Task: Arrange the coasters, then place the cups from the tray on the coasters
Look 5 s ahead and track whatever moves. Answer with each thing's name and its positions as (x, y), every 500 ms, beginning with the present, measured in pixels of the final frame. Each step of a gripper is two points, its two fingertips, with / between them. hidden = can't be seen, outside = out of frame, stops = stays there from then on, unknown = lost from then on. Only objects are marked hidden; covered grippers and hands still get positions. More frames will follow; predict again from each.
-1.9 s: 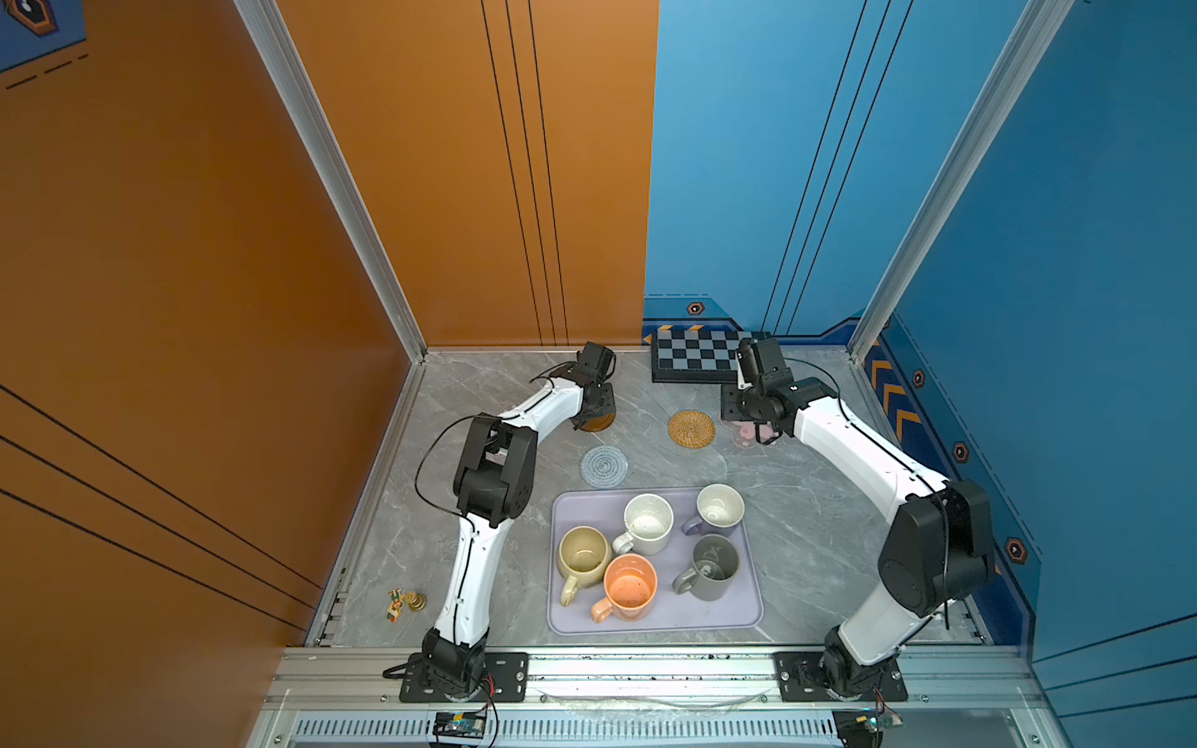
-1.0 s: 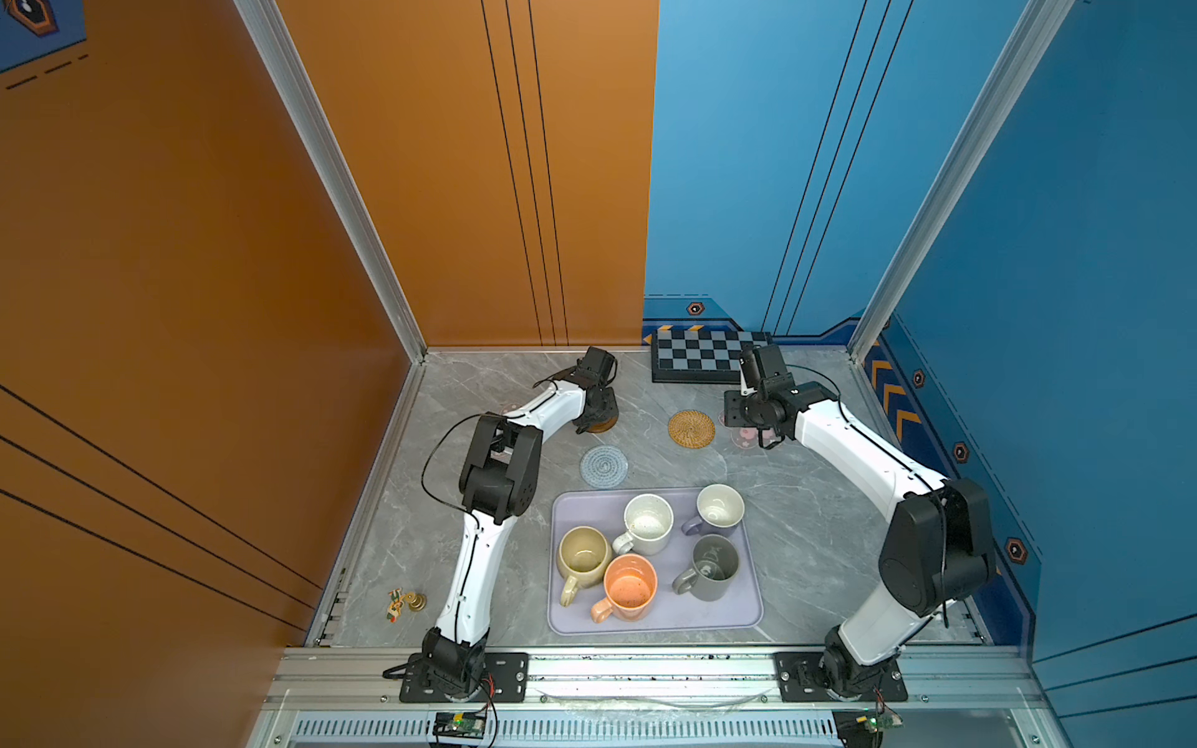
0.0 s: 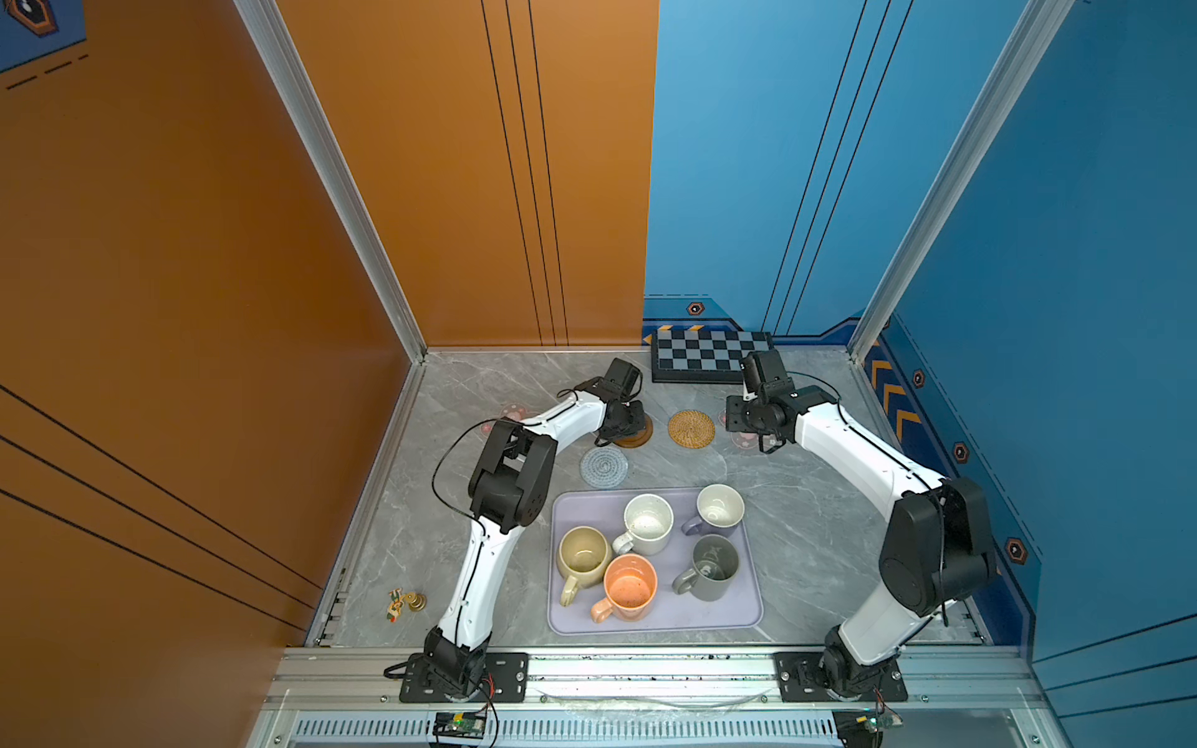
pale blue round coaster: (604, 466) (604, 466) (604, 466) (604, 466) (604, 466) (604, 466) (604, 466) (603, 466) (594, 460) (581, 447) (579, 436)
robot's left gripper: (635, 430)/(637, 429) (643, 431)/(646, 431) (645, 424)/(647, 423) (631, 421)/(633, 420) (636, 422)/(641, 420) (605, 442)/(613, 440) (600, 467)/(609, 466) (604, 478)/(612, 477) (599, 472)/(605, 470) (579, 458)/(586, 456) (579, 445)/(586, 444)

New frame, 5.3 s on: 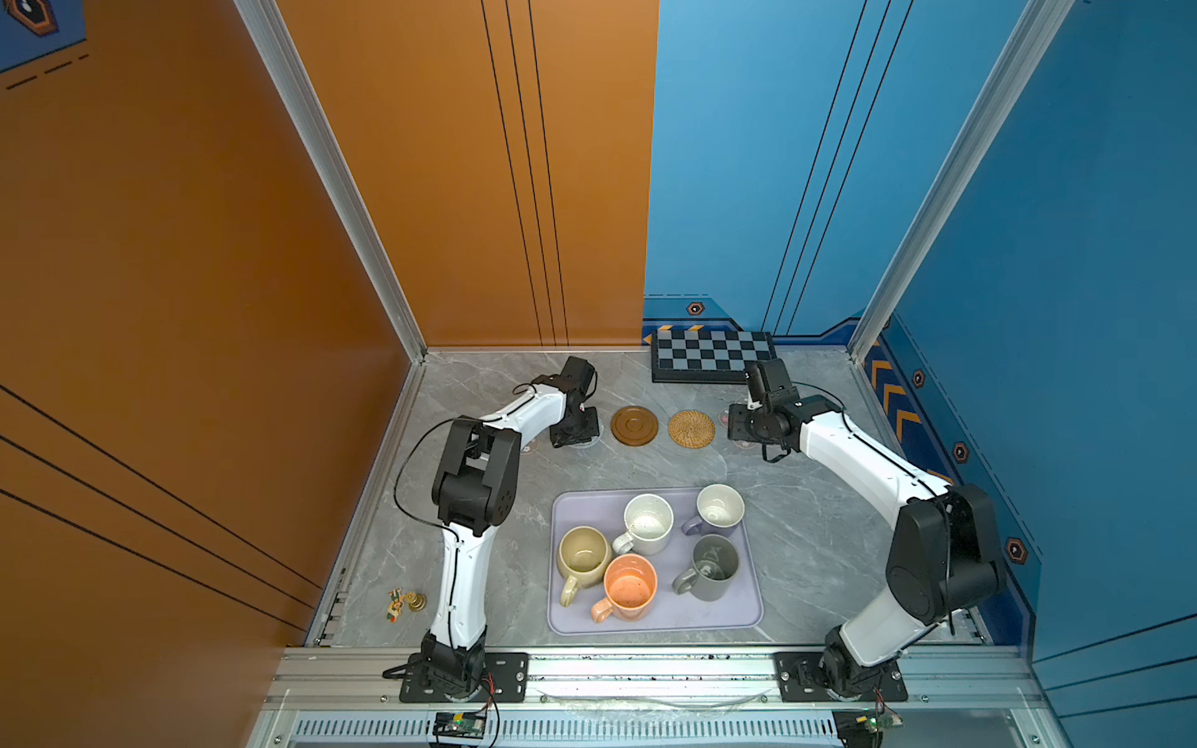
robot's left gripper: (579, 439)/(586, 438) (572, 437)/(579, 436) (573, 437)/(580, 436) (574, 437)/(581, 437) (572, 438)/(581, 437) (571, 424)/(581, 423) (553, 426)/(568, 426) (542, 430)/(562, 430) (504, 428)/(545, 414) (514, 425)/(558, 420) (508, 434)/(554, 431)
robot's right gripper: (731, 424)/(758, 427) (730, 421)/(757, 424) (730, 421)/(757, 424) (730, 421)/(757, 424) (730, 421)/(757, 424) (732, 419)/(759, 422) (739, 421)/(771, 424) (747, 428)/(781, 432) (754, 438)/(789, 441) (752, 455)/(788, 458) (751, 486)/(787, 487)

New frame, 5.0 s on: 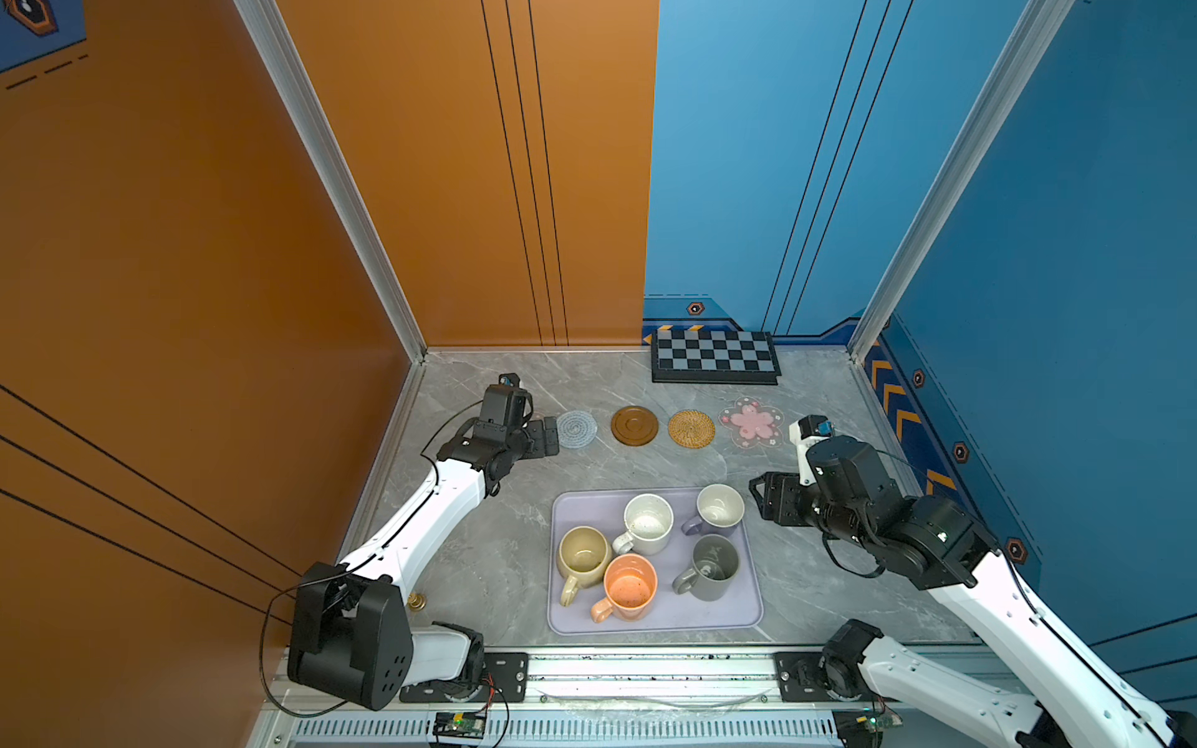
robot's left gripper: (508, 434)/(554, 431) (523, 405)/(570, 409) (521, 396)/(568, 400) (519, 406)/(565, 409) (515, 420)/(563, 423) (509, 435)/(558, 434) (520, 446)/(569, 445) (527, 447)/(575, 448) stops
robot's right gripper: (751, 486)/(787, 487) (750, 496)/(786, 499) (731, 508)/(767, 508) (707, 553)/(744, 546) (681, 585)/(720, 579) (680, 584)/(717, 586) (666, 596)/(703, 602) (680, 589)/(716, 600) (680, 576)/(715, 592) (680, 568)/(713, 589) (693, 576)/(725, 597)

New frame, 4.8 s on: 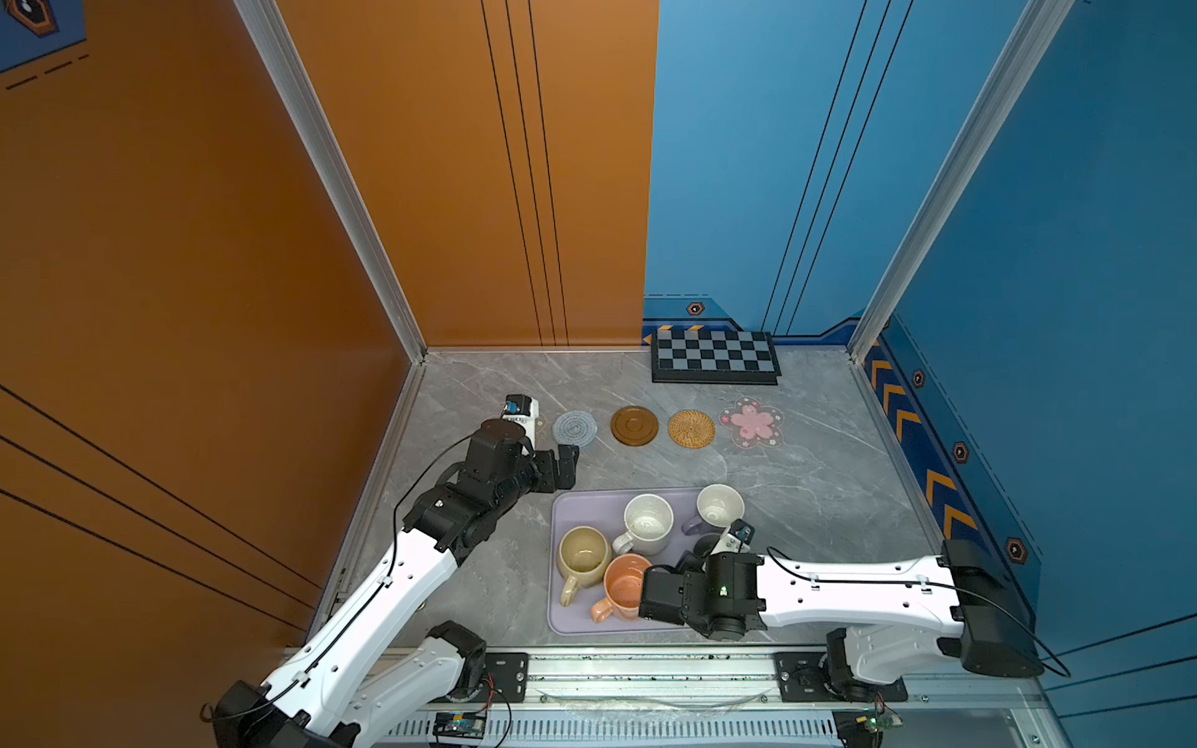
dark gray mug: (709, 565) (720, 563) (724, 563) (726, 562) (728, 560) (733, 559) (733, 555) (734, 555) (735, 555) (749, 552) (769, 542)
robot's left gripper: (531, 450)/(578, 451) (531, 451)/(579, 453) (531, 451)/(579, 454) (531, 453)/(579, 456) (534, 459)/(581, 462) (539, 462)/(586, 465) (548, 461)/(594, 466) stops
robot's right gripper: (685, 570)/(717, 592) (707, 577)/(740, 598) (726, 584)/(761, 603) (691, 591)/(730, 600) (712, 588)/(748, 600) (732, 587)/(760, 599) (724, 585)/(753, 592) (730, 588)/(737, 590) (728, 588)/(735, 589) (737, 591)/(745, 592) (761, 577)/(769, 578)

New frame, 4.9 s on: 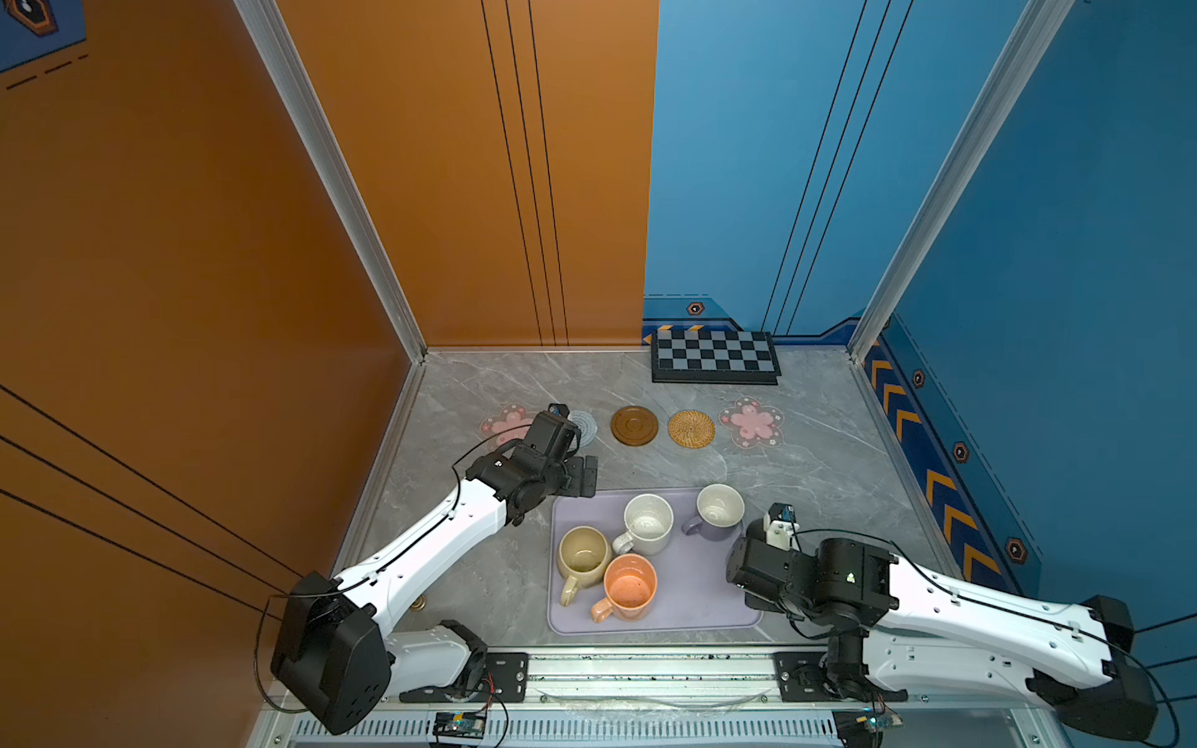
dark gray mug: (763, 548) (793, 516) (804, 467) (785, 436) (767, 408) stops
robot's left gripper: (547, 468)/(593, 472) (547, 457)/(595, 462) (553, 436)/(601, 441) (549, 431)/(597, 435) (552, 426)/(599, 429) (558, 426)/(604, 429) (562, 429)/(608, 432) stops
robot's right gripper: (756, 582)/(763, 584) (788, 552)/(796, 553) (800, 508)/(809, 509) (777, 467)/(784, 467) (764, 437)/(771, 436) (765, 424)/(770, 423) (763, 417)/(768, 416) (763, 416)/(768, 415) (765, 420)/(770, 419) (765, 420)/(770, 419) (756, 436)/(772, 435)

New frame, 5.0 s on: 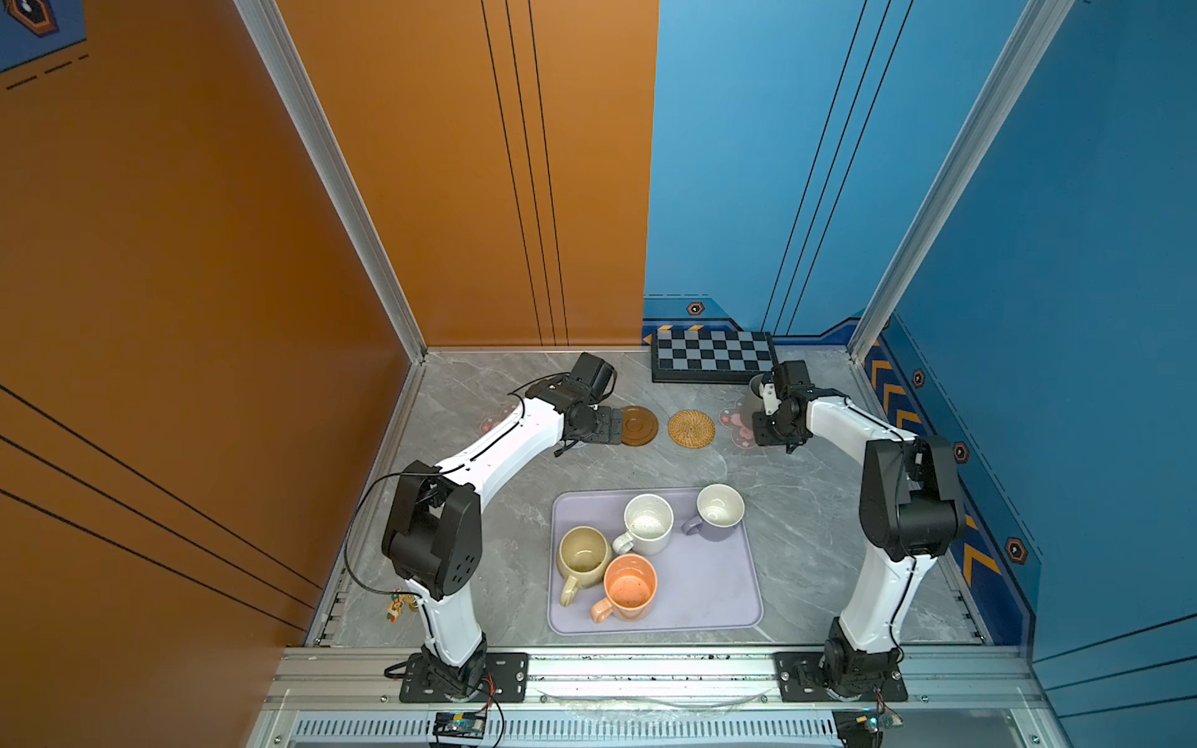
robot's left gripper: (570, 428)/(615, 431) (567, 432)/(613, 438) (546, 456)/(594, 465) (536, 476)/(585, 488) (528, 486)/(577, 499) (527, 496)/(576, 510) (540, 509)/(588, 528) (539, 511)/(587, 530) (533, 525)/(582, 544) (546, 538)/(595, 561) (561, 556)/(606, 585)
robot's right gripper: (756, 436)/(772, 435) (758, 420)/(783, 420) (760, 419)/(788, 419) (751, 416)/(779, 418) (735, 413)/(765, 413) stops

